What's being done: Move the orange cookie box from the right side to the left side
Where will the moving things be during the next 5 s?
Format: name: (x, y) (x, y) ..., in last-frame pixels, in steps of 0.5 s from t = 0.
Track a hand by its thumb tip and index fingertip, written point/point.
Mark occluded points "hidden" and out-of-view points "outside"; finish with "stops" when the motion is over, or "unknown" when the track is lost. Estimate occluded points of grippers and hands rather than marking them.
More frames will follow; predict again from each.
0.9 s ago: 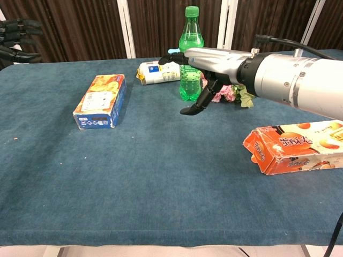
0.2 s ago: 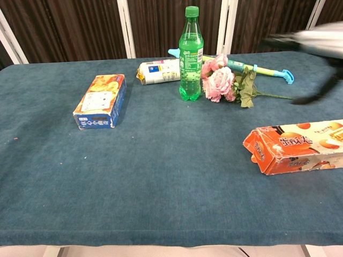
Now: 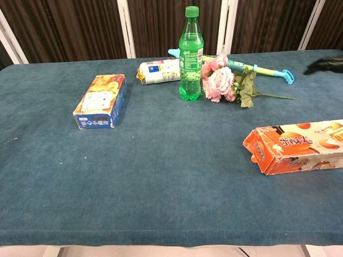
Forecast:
orange cookie box: (307, 147) (307, 147) (304, 145) (286, 130) (184, 94) (108, 103) (81, 96) (77, 97) (78, 97) (41, 111) (10, 144)
left robot hand: outside outside outside outside (1, 118)/(27, 46) (25, 114)/(48, 50) (43, 118)/(66, 56) (54, 119)/(72, 60) (53, 118)/(67, 69) (14, 131)/(27, 87) outside
right robot hand: (341, 122)/(304, 73) (342, 153)/(321, 114) (342, 158)/(308, 121) (325, 143)/(299, 102) (217, 105)/(196, 61) (142, 118)/(126, 71) (118, 115)/(106, 65) (114, 116)/(100, 64) (116, 111)/(98, 49) (181, 97)/(154, 28) (271, 111)/(232, 40)

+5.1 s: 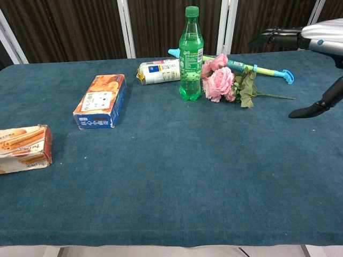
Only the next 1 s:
right robot hand: (289, 116)/(248, 44) (322, 113)/(285, 43) outside

